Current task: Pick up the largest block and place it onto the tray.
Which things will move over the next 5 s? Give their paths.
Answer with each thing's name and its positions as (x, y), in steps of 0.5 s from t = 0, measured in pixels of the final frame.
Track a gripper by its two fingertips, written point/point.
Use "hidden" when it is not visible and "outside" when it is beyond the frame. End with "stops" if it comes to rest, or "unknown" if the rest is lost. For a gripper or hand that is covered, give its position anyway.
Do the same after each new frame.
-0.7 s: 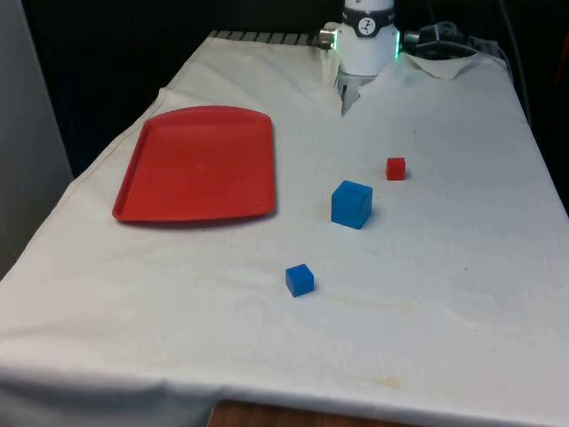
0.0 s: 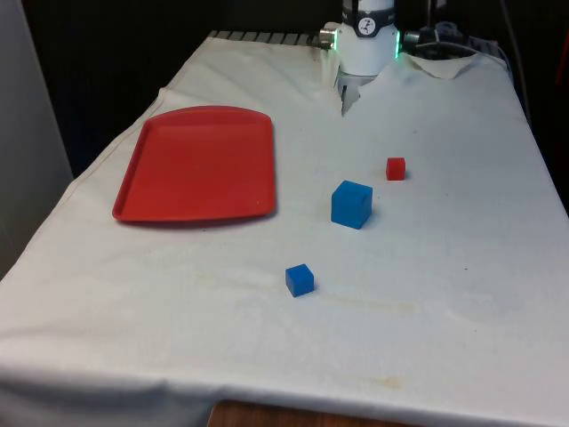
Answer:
large blue cube: (352, 205) (352, 205) (352, 205) (352, 205) (352, 205) (352, 205) (352, 205) (357, 206) (356, 195) (345, 177) (325, 160)
gripper: (355, 21)/(430, 23) (348, 61)/(420, 62) (342, 101)/(410, 101) (336, 130)/(402, 132) (330, 157)/(393, 161) (326, 181)/(387, 189) (330, 191)/(388, 201) (339, 198)/(379, 206) (338, 188)/(374, 195) (326, 170)/(362, 176) (306, 152)/(341, 158)

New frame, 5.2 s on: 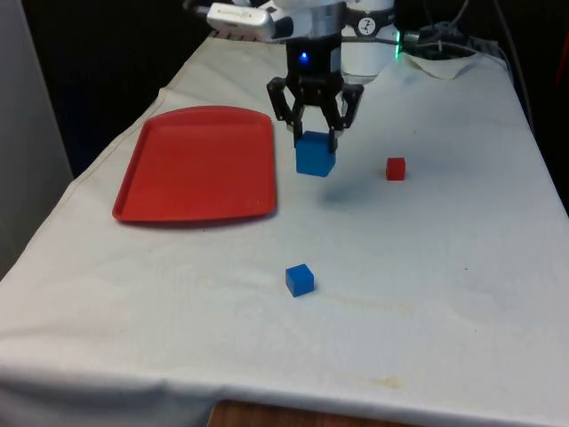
large blue cube: (316, 154) (295, 131) (266, 125) (245, 127) (234, 138) (227, 145) (219, 153) (213, 159) stops
gripper: (297, 146)/(332, 152) (278, 123)/(311, 128) (250, 117)/(282, 123) (229, 119)/(259, 125) (218, 129)/(249, 135) (206, 133)/(243, 140) (194, 138)/(238, 145) (184, 139)/(233, 147) (178, 124)/(229, 130) (176, 107)/(230, 112) (178, 93)/(237, 96)

